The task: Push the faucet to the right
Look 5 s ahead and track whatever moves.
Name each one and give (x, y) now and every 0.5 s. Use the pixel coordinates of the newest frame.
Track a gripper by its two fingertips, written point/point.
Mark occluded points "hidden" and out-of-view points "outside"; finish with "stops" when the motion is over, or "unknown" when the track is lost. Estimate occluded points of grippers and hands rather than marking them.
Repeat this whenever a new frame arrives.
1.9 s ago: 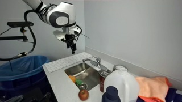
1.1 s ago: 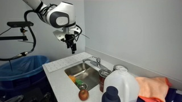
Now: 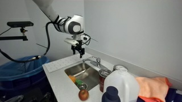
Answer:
chrome faucet spout: (90, 61) (90, 61) (91, 61) (93, 62) (96, 62) (97, 63) stops
gripper: (81, 58)/(75, 54) (85, 60)/(79, 57) (88, 61)/(81, 58) (91, 63)/(84, 60) (94, 63)/(87, 61) (95, 63)/(88, 61) (98, 61)/(89, 61) (101, 58)/(92, 60) (101, 57)/(93, 60) (101, 58)/(93, 60) (103, 62)/(94, 63)

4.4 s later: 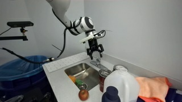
chrome faucet spout: (98, 63) (98, 63) (98, 63) (100, 63) (102, 63) (103, 63) (104, 63) (106, 62) stops
gripper: (101, 57)/(93, 60) (102, 61)/(94, 62) (106, 64)/(97, 65) (108, 63)/(100, 66) (111, 62)/(103, 66) (112, 62)/(105, 65) (112, 63)/(106, 65) (113, 63)/(108, 65) (113, 63)/(108, 65) (109, 65)/(103, 66) (109, 66)/(102, 67)

